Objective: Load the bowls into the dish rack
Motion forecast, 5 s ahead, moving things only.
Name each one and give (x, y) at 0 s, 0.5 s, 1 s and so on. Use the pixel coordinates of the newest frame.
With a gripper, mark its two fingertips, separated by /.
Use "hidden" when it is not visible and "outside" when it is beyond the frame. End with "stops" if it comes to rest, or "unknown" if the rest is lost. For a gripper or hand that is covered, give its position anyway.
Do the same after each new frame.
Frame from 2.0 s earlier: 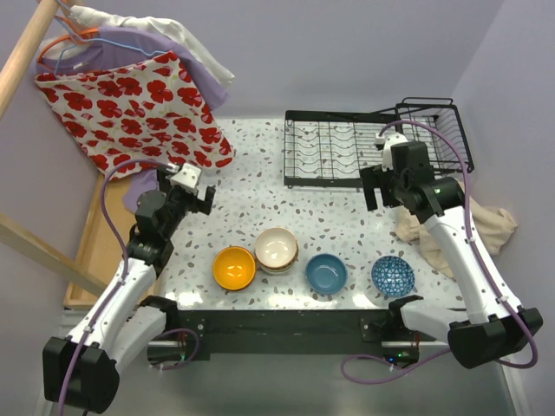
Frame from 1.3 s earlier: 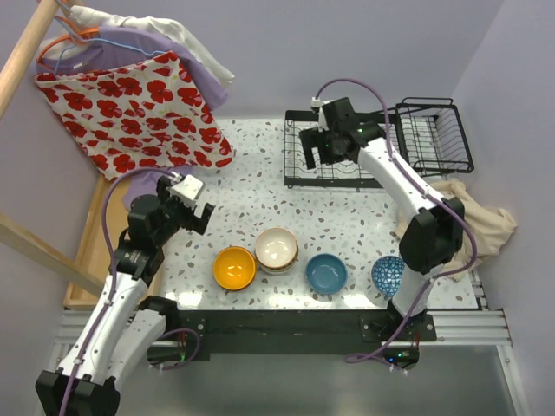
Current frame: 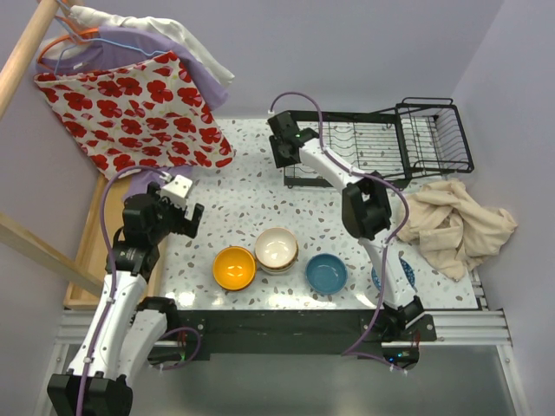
black wire dish rack: (376, 146) (374, 148) (362, 156) (357, 162) (357, 167) stops
robot's left gripper: (172, 200)/(201, 214) (171, 197)/(200, 212) (170, 200)/(199, 216) (174, 205)/(202, 223) (179, 207)/(205, 225) (185, 207)/(209, 227) (188, 205)/(212, 226) (247, 148)/(261, 168) (276, 147)/(288, 160) (288, 163)/(297, 175) (290, 172)/(290, 172)
robot's right gripper: (281, 164)/(289, 162) (282, 175)/(283, 175) (276, 201)/(277, 201) (292, 220)/(293, 219) (314, 238)/(315, 237) (299, 227)/(312, 211) (281, 178)/(296, 176) (343, 164)/(359, 166) (377, 187)/(394, 192) (379, 200)/(396, 206) (379, 206)/(382, 207)

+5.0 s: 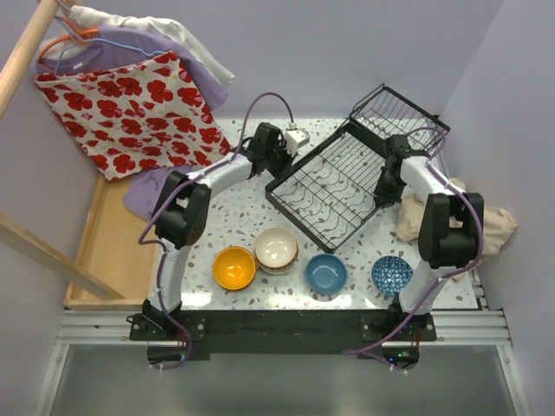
black wire dish rack: (357, 167) (350, 171) (345, 173) (346, 171) (345, 167) stops
robot's left gripper: (290, 173)/(290, 173) (285, 185)/(285, 185) (286, 197)/(286, 197) (298, 211)/(305, 222) (309, 194)/(317, 210) (311, 177)/(319, 199) (321, 235)/(318, 260) (322, 280)/(319, 301) (324, 292)/(320, 311) (326, 297)/(322, 312) (329, 295)/(329, 296)
robot's right gripper: (379, 206)/(381, 207) (379, 204)/(380, 205) (381, 204)/(382, 204) (387, 186)/(388, 186) (385, 177)/(387, 177) (378, 175)/(396, 176) (402, 185)/(434, 187) (423, 196)/(460, 202) (435, 203)/(474, 211) (432, 208)/(471, 216) (433, 207)/(470, 217)

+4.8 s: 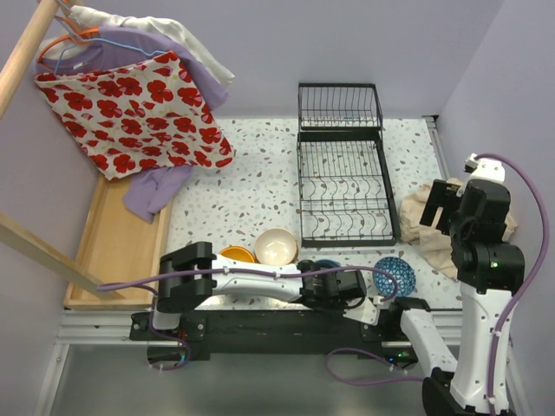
plain blue bowl: (326, 278) (356, 256) (379, 207) (381, 173) (381, 170) (383, 169) (379, 176) (380, 179) (375, 177) (366, 179) (363, 180)
robot's left gripper: (329, 294)/(327, 301) (331, 295)/(331, 295) (367, 218)/(367, 218) (378, 181)/(378, 181) (383, 175)/(383, 175) (384, 167)/(384, 167) (381, 173)/(381, 173) (383, 174)/(383, 174) (375, 172)/(375, 172) (365, 178)/(365, 178) (352, 182)/(359, 179)
robot's right gripper: (432, 208)/(471, 217) (438, 206)/(474, 217) (433, 195)/(466, 204) (438, 197)/(470, 206) (433, 197)/(464, 205) (431, 201)/(462, 208) (431, 203)/(461, 210) (429, 209)/(459, 216) stops

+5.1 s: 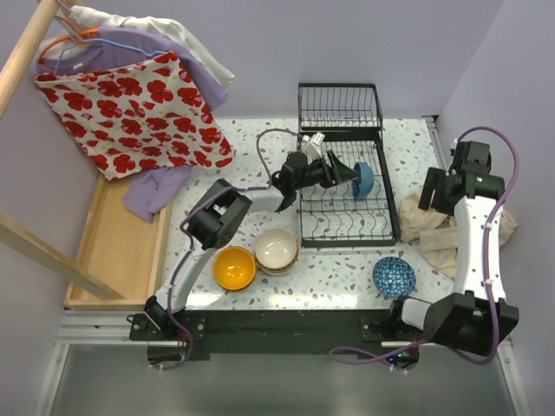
plain blue bowl: (362, 180) (362, 180) (363, 180) (366, 180) (374, 181) (378, 182) (377, 185) stops
robot's left gripper: (352, 178)/(360, 176) (364, 182)/(376, 186) (367, 185)/(367, 185) (370, 182)/(370, 182) (378, 180)/(378, 180) (376, 187)/(376, 187) (378, 188)/(378, 188) (370, 186)/(374, 186) (353, 175)/(364, 176) (347, 191)/(351, 208) (298, 231)/(299, 249)
robot's right gripper: (427, 208)/(456, 215) (427, 209)/(457, 216) (425, 212)/(455, 219) (424, 214)/(454, 221) (425, 215)/(455, 222) (425, 215)/(454, 222) (424, 215)/(454, 222) (424, 215)/(453, 222) (427, 210)/(457, 217) (433, 202)/(467, 209) (420, 192)/(450, 199)

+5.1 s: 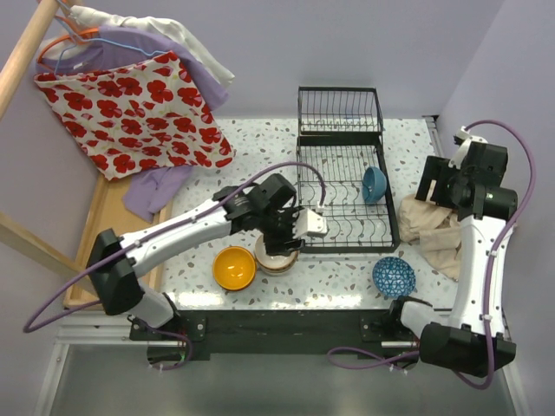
cream bowl with striped outside: (276, 249) (276, 249) (276, 249) (278, 247) (287, 239) (291, 218) (287, 194) (284, 192) hidden hidden hidden
robot's left gripper: (290, 236)/(290, 254) (282, 241)/(282, 261) (291, 248)/(293, 265) (291, 261)/(292, 262) (290, 256)/(290, 256) (301, 241)/(301, 241) (282, 200)/(282, 200) (279, 209)/(279, 209) stops
robot's right gripper: (419, 192)/(450, 198) (415, 192)/(446, 199) (414, 196)/(445, 202) (415, 201)/(446, 207) (413, 201)/(443, 208) (415, 191)/(445, 198) stops

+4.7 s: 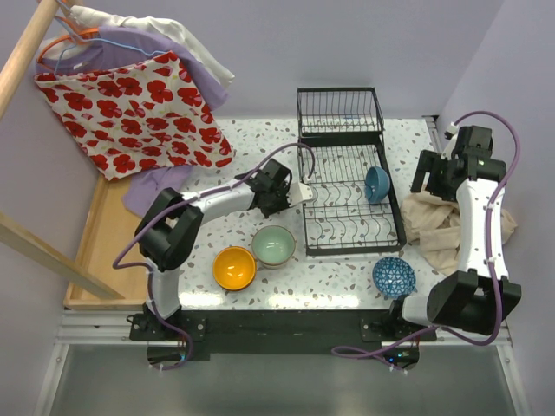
cream bowl with striped outside: hidden (315, 153) (341, 173) (358, 176) (364, 177) (358, 183) (353, 186) stops
robot's left gripper: (275, 208)/(275, 209) (297, 186)/(298, 187) (353, 180)/(354, 181) (365, 173)/(365, 173) (371, 179)/(371, 179) (363, 182)/(364, 182) (356, 178)/(364, 178) (315, 174)/(330, 181) (280, 200)/(284, 220) (278, 243)/(272, 259) (280, 254)/(275, 267)
robot's right gripper: (413, 190)/(442, 197) (414, 191)/(444, 198) (423, 194)/(454, 198) (428, 206)/(460, 208) (431, 209)/(464, 211) (431, 210)/(463, 212) (429, 208)/(461, 210) (425, 197)/(457, 200) (414, 191)/(445, 195) (399, 189)/(428, 192) (399, 189)/(428, 192)

